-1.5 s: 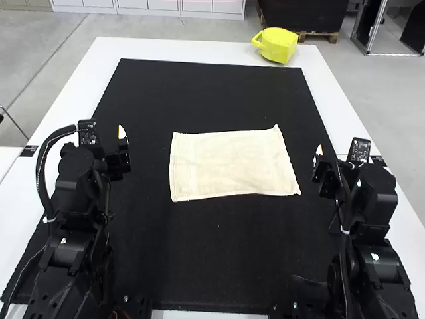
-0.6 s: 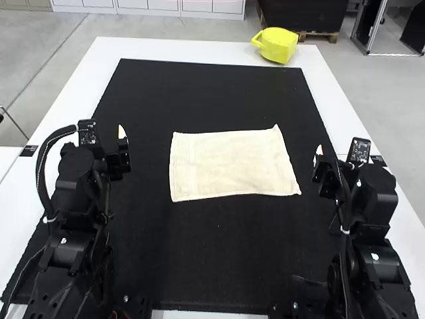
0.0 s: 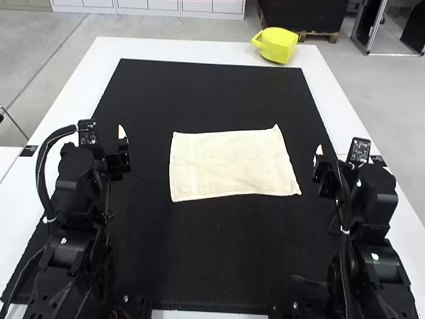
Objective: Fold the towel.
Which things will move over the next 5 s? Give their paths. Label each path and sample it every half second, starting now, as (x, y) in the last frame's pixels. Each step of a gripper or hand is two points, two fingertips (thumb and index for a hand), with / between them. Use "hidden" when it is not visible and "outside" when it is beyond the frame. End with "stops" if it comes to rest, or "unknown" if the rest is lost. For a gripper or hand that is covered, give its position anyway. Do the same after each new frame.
robot's left gripper: (85, 135)/(121, 129) (84, 135)/(121, 129) (84, 135)/(121, 129) (85, 135)/(121, 129) (85, 135)/(121, 129) (85, 136)/(121, 129) (77, 106)/(117, 104) (85, 87)/(127, 97) (112, 69)/(146, 77) (143, 112)/(168, 116) (156, 128)/(178, 132)
robot's right gripper: (322, 147)/(357, 150) (322, 147)/(357, 150) (322, 147)/(357, 150) (322, 147)/(357, 150) (322, 147)/(357, 150) (322, 147)/(357, 150) (329, 133)/(367, 127) (330, 110)/(371, 100) (335, 66)/(370, 66) (310, 126)/(337, 128) (286, 139)/(309, 138)

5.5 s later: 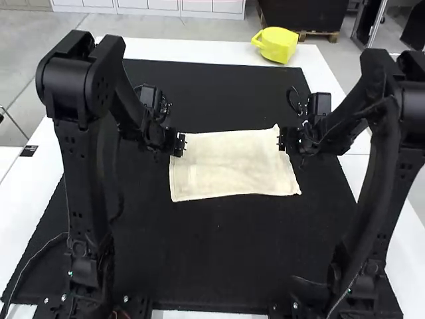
robot's left gripper: (165, 142)/(187, 144) (165, 147)/(187, 150) (165, 148)/(186, 151) (173, 150)/(174, 150) (173, 148)/(173, 148) (174, 146)/(174, 146) (174, 139)/(174, 139) (174, 141)/(174, 141) (172, 138)/(172, 138) (170, 142)/(170, 142) (168, 148)/(168, 148)
robot's right gripper: (280, 138)/(302, 136) (273, 142)/(294, 138) (271, 143)/(291, 139) (275, 142)/(275, 142) (278, 142)/(278, 142) (282, 144)/(282, 144) (284, 138)/(284, 138) (289, 141)/(289, 141) (290, 140)/(290, 140) (292, 142)/(292, 142) (295, 148)/(295, 148)

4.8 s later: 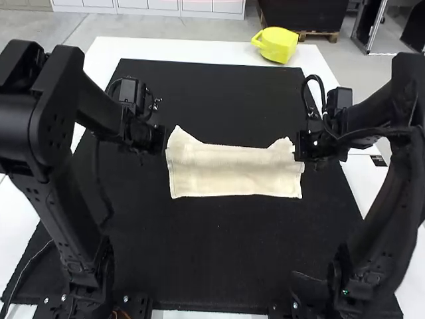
cream towel: (234, 169) (235, 175) (235, 179) (235, 180) (235, 182) stops
robot's left gripper: (169, 143)/(169, 143) (169, 154)/(169, 154) (171, 164)/(171, 164) (169, 170)/(169, 170) (152, 169)/(172, 176) (143, 163)/(168, 169) (144, 164)/(169, 168) (149, 165)/(173, 166) (153, 165)/(176, 164) (153, 164)/(176, 164) (144, 157)/(168, 155)
robot's right gripper: (293, 147)/(293, 147) (298, 159)/(298, 159) (300, 170)/(300, 170) (298, 176)/(298, 176) (297, 183)/(315, 179) (298, 179)/(317, 176) (295, 178)/(314, 176) (290, 174)/(309, 175) (288, 178)/(306, 178) (296, 180)/(296, 180) (293, 183)/(293, 183)

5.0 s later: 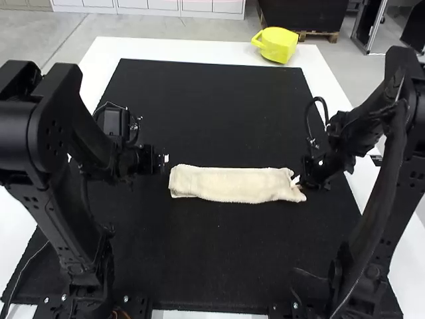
cream towel: (234, 184) (239, 178) (229, 177) (214, 173) (208, 176) (204, 178) (202, 179) stops
robot's left gripper: (144, 157)/(168, 155) (142, 153)/(166, 151) (138, 153)/(163, 151) (134, 153)/(158, 150) (126, 154)/(151, 150) (126, 153)/(151, 150) (126, 151)/(151, 148) stops
robot's right gripper: (293, 183)/(293, 183) (296, 155)/(296, 155) (261, 144)/(261, 144) (225, 135)/(225, 135) (206, 148)/(206, 148) (197, 157)/(197, 157) (191, 159)/(191, 159) (178, 139)/(190, 140) (189, 102)/(189, 102) (197, 136)/(197, 136) (196, 145)/(196, 145)

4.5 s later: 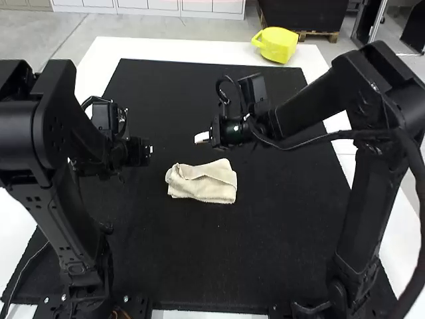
robot's left gripper: (125, 148)/(151, 146) (125, 148)/(151, 145) (125, 147)/(151, 145) (126, 146)/(151, 143) (126, 146)/(152, 143) (126, 146)/(152, 143) (125, 140)/(151, 137) (125, 141)/(151, 138) (126, 139)/(151, 137) (122, 105)/(149, 102) outside
robot's right gripper: (197, 136)/(197, 136) (196, 145)/(196, 145) (195, 152)/(195, 152) (191, 167)/(191, 167) (192, 173)/(192, 173) (190, 177)/(190, 177) (189, 193)/(189, 193) (183, 196)/(183, 196) (180, 185)/(180, 185) (188, 72)/(193, 74) outside

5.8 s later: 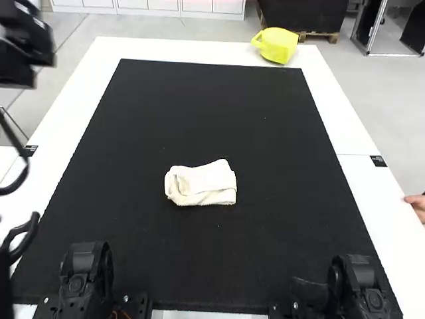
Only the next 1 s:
human hand: (404, 199)/(415, 210) outside (402, 158)/(402, 170)
robot's left gripper: outside (54, 29)/(107, 40) (79, 118)/(117, 115)
robot's right gripper: outside (361, 59)/(412, 61) (326, 139)/(362, 143)

